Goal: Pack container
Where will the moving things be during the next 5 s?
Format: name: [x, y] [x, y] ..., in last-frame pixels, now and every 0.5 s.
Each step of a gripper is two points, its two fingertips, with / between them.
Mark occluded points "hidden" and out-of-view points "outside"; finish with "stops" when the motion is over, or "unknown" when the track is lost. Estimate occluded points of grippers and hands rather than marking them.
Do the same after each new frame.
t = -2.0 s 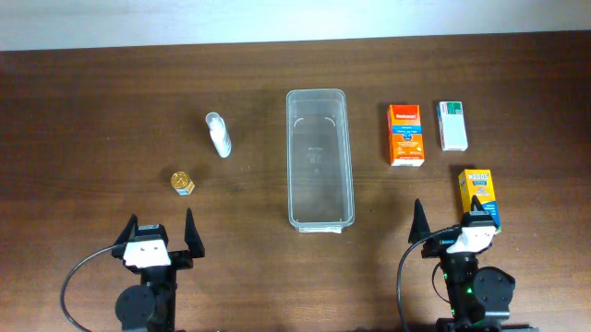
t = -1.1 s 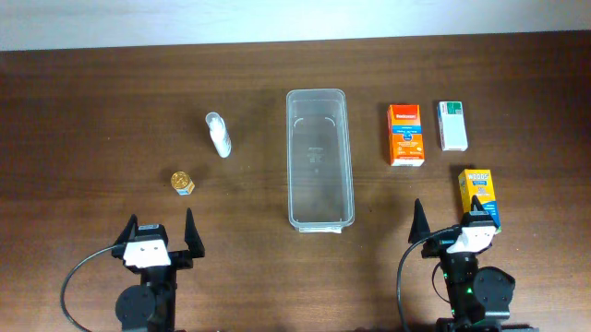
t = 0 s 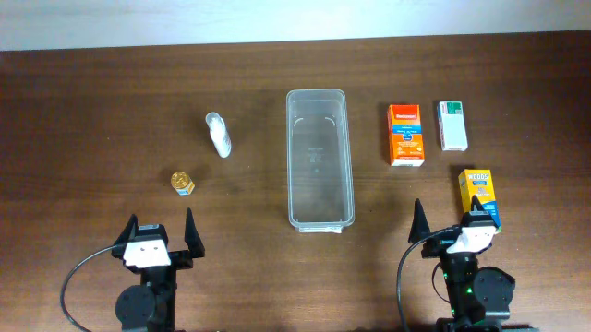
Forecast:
orange Redoxon box: [405, 135] [405, 135] [405, 135] [405, 135] [405, 135] [405, 135] [405, 135] [405, 135] [406, 135] [406, 135] [412, 107]
robot's right gripper: [418, 201]/[466, 199] [420, 196]/[470, 191] [433, 166]/[489, 159] [415, 119]/[462, 113] [401, 138]/[442, 135] [391, 114]/[431, 116] [389, 127]/[428, 128] [388, 136]/[426, 134] [384, 145]/[422, 144] [393, 145]/[414, 145] [397, 117]/[418, 117]

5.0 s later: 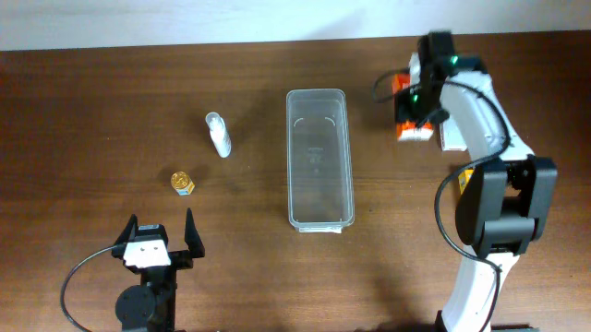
orange Redoxon box: [412, 107] [373, 65] [320, 93] [316, 108] [305, 127] [303, 135] [303, 140] [303, 149] stops
robot's right gripper: [397, 117]/[418, 117] [351, 81]/[372, 82] [305, 108]/[328, 107] [298, 117]/[320, 119] [290, 138]/[313, 139] [290, 148]/[314, 149] [288, 147]/[313, 148] [288, 145]/[315, 145] [290, 143]/[314, 143] [304, 110]/[330, 115] [370, 55]/[415, 58]

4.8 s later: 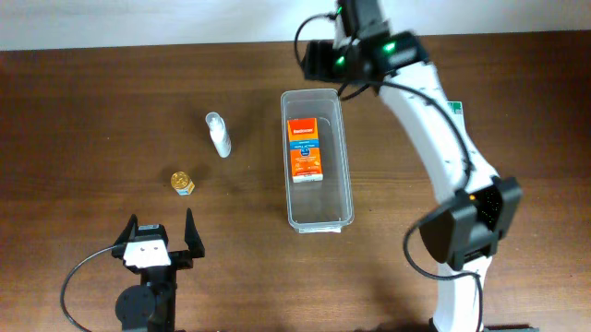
yellow and blue Woods box: [479, 202] [479, 202] [479, 202] [479, 202] [479, 202] [479, 202] [479, 202] [481, 199] [480, 190] [426, 157] [358, 119]
robot's right gripper: [309, 61]/[343, 66] [437, 99]/[487, 104] [443, 182]/[496, 186] [477, 195]/[526, 207] [471, 197]/[516, 202] [458, 206]/[500, 207] [458, 209]/[494, 211] [464, 208]/[488, 211] [469, 196]/[486, 200] [448, 120]/[461, 125] [340, 100]/[356, 101]

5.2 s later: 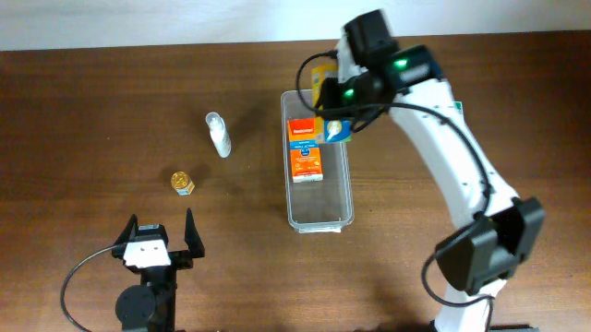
yellow and blue Woods box: [331, 103] [313, 132] [312, 132] [308, 136] [304, 140] stops
robot's right gripper: [318, 110]/[335, 111] [301, 137]/[317, 137] [300, 137]/[317, 138] [296, 139]/[315, 140] [291, 140]/[316, 141] [291, 101]/[319, 104] [420, 77]/[461, 84] [458, 113]/[497, 119] [442, 119]/[478, 121] [431, 125]/[467, 124] [429, 130]/[463, 128]

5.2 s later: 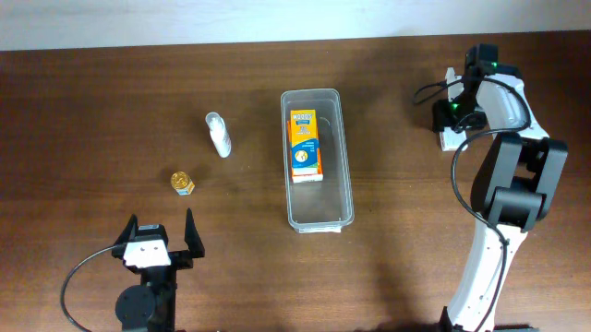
white and green box: [452, 125] [454, 121] [430, 112] [406, 102] [381, 93] [361, 120] [340, 147] [323, 169] [324, 175] [324, 188] [322, 199]
robot's right gripper: [435, 129]/[457, 128] [444, 123]/[459, 123] [440, 126]/[454, 126] [433, 106]/[444, 108] [368, 96]/[381, 97] [290, 140]/[307, 137] [303, 163]/[322, 161] [313, 172]/[331, 171] [318, 179]/[336, 177] [309, 187]/[328, 186] [318, 204]/[338, 202]

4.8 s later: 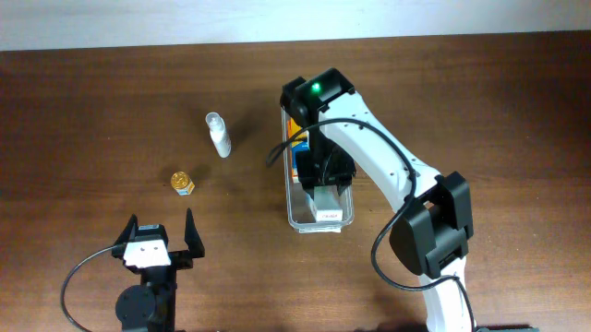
robot's right gripper: [313, 197]/[333, 195] [315, 197]/[334, 195] [319, 191]/[333, 190] [334, 210]/[335, 210] [336, 214]/[336, 214] [330, 210]/[332, 210] [330, 206]/[331, 206] [331, 184]/[332, 184] [370, 104]/[416, 108] [480, 86]/[526, 109] [530, 81]/[573, 110]

